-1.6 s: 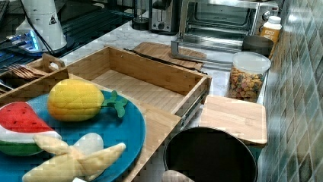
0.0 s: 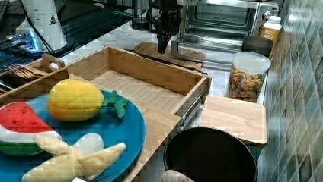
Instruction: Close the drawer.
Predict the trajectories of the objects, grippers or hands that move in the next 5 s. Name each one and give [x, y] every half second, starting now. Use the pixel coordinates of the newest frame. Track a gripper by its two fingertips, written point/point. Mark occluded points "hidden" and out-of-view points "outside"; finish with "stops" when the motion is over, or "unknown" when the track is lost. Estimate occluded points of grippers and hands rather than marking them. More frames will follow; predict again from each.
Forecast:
wooden drawer with black handle: [140, 86] [140, 86] [140, 86] [139, 87] [132, 93] [120, 102] [99, 120] [91, 127] stops
black robot gripper: [160, 53]/[163, 54] [163, 60]/[166, 60] [164, 64]/[167, 65] [163, 65]/[166, 65] [157, 69]/[160, 70] [148, 76]/[151, 77] [130, 90]/[133, 91] [122, 96]/[126, 97] stops

